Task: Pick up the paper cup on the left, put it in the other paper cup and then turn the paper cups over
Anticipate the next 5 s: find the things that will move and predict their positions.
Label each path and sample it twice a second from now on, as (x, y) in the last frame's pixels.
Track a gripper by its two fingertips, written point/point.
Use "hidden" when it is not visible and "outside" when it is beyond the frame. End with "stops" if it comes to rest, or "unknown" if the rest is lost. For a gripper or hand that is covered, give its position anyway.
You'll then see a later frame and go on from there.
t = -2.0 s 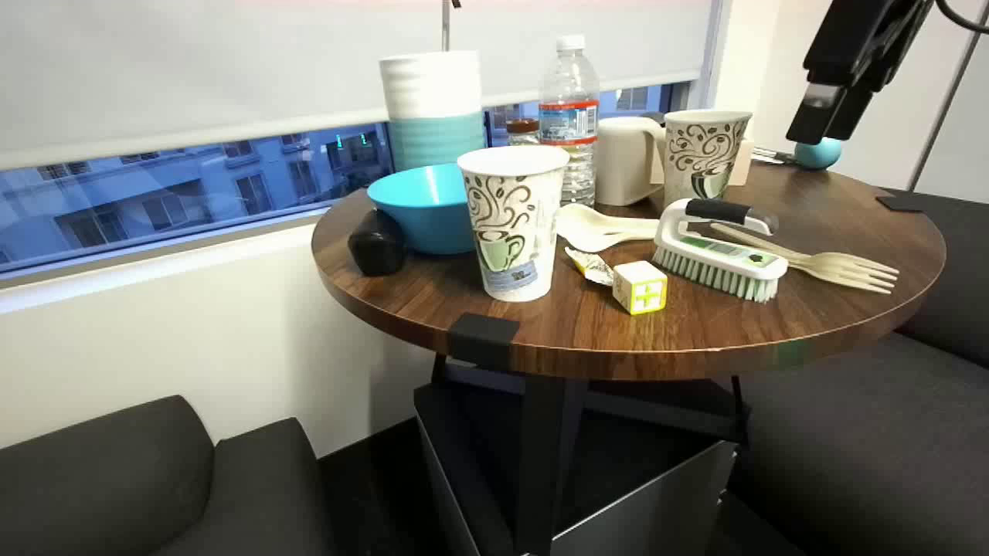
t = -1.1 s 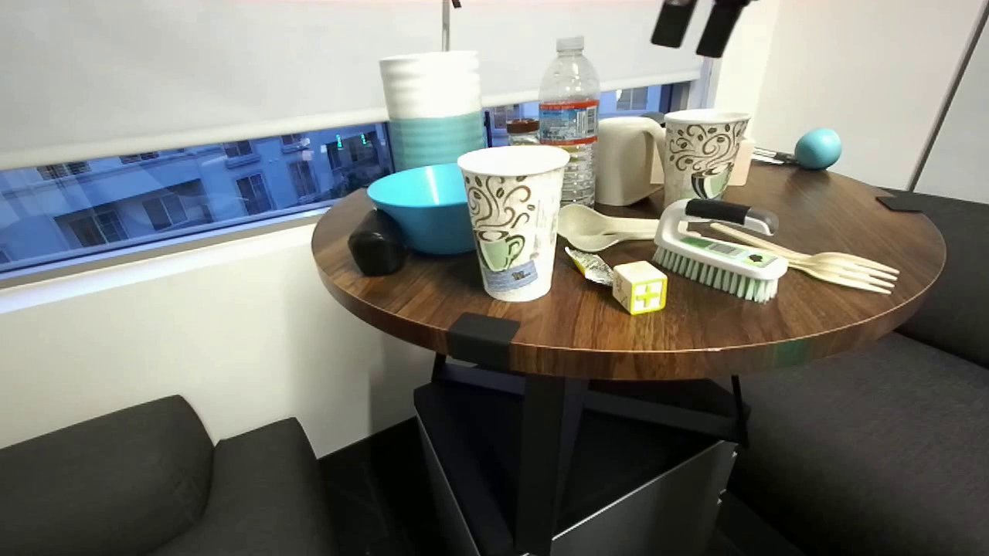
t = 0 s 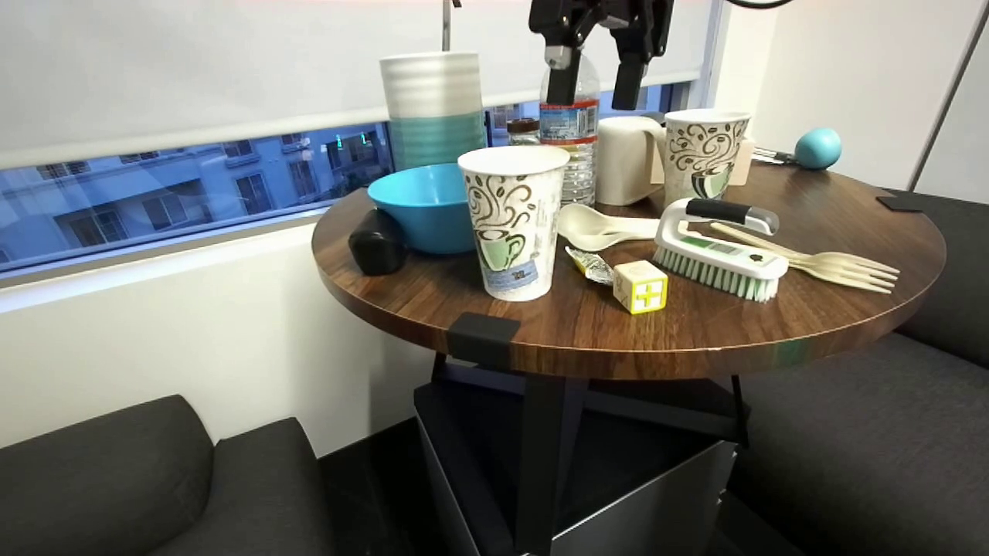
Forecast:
patterned paper cup: (513, 221) (513, 221) (519, 219) (542, 183) (576, 140) (691, 52) (746, 20) (729, 48) (709, 116) (704, 152) (705, 156)
gripper: (623, 109)/(564, 106) (616, 143)/(546, 141) (594, 176)/(558, 175) (570, 183)/(567, 183) (619, 100)/(617, 99) outside outside (775, 6)/(773, 5) (767, 43)/(763, 43) (771, 73)/(723, 72) (793, 131)/(710, 132)

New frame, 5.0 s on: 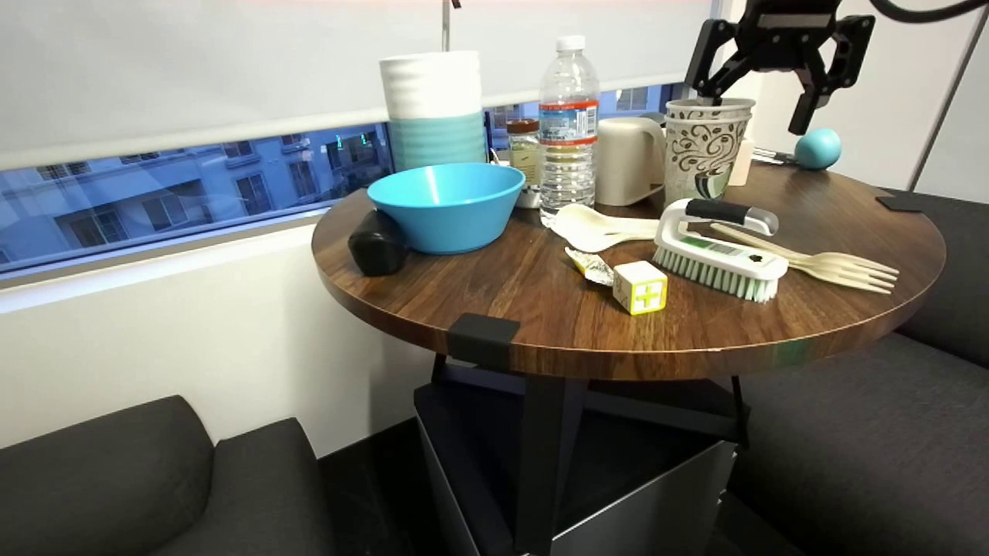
patterned paper cup: (705, 156) (717, 153) (762, 150) (770, 156) (783, 187) (782, 188) (776, 175) (781, 184) stops
patterned paper cup: (703, 168) (712, 165) (748, 159) (757, 162) (770, 188) (769, 188) (763, 176) (767, 185) stops
gripper: (793, 131)/(710, 132) (836, 143)/(745, 152) (914, 124)/(807, 144) (960, 125)/(841, 151) outside/(904, 162) outside/(927, 124) (965, 10)/(840, 52) (878, 24)/(777, 53) (848, 42)/(773, 74) (773, 75)/(733, 104) (765, 91)/(735, 118)

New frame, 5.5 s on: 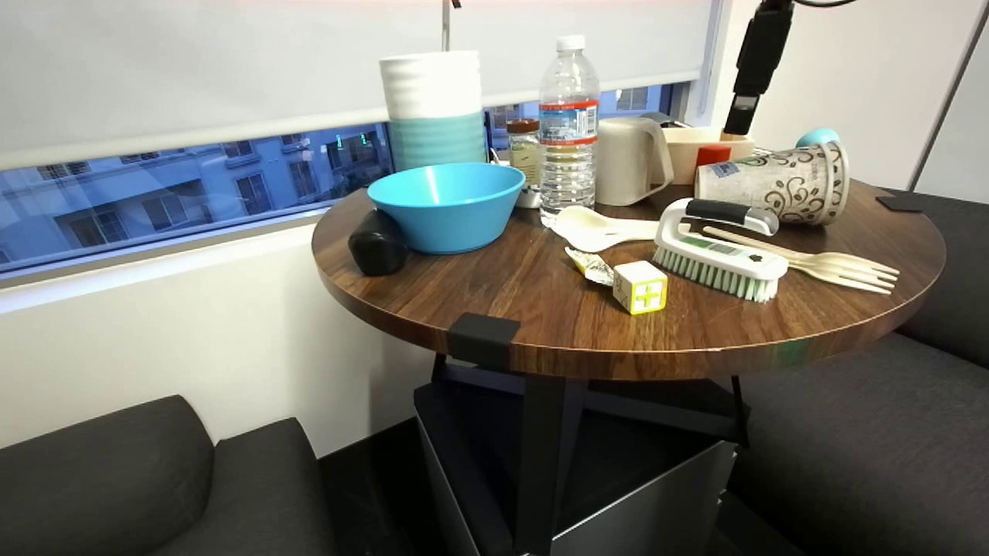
patterned paper cup: (782, 185) (780, 183) (780, 183) (781, 183) (782, 181) (787, 176) (773, 159) (749, 141) (726, 127) (711, 120) (715, 127)
patterned paper cup: (768, 187) (767, 184) (768, 185) (769, 184) (769, 182) (774, 176) (761, 157) (739, 137) (718, 122) (704, 115) (711, 121)
gripper: (741, 110)/(735, 132) (728, 126)/(731, 149) (725, 152)/(728, 176) (729, 173)/(732, 197) (741, 186)/(746, 208) (749, 183)/(751, 199) (737, 157)/(733, 171) (717, 138)/(707, 151) (696, 110)/(682, 122) (687, 105)/(672, 114) (678, 105)/(659, 114)

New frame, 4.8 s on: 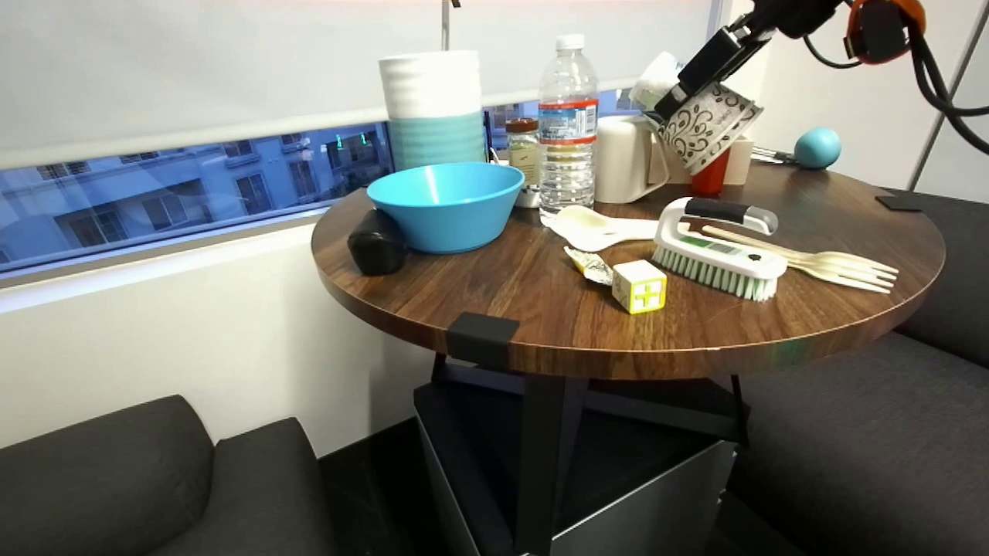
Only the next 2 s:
patterned paper cup: (702, 116) (735, 144) (763, 168) stops
patterned paper cup: (695, 111) (733, 137) (766, 159) stops
gripper: (677, 106)/(661, 114) (682, 109)/(658, 118) (686, 109)/(658, 121) (736, 62)/(708, 77) (826, 31)/(812, 37)

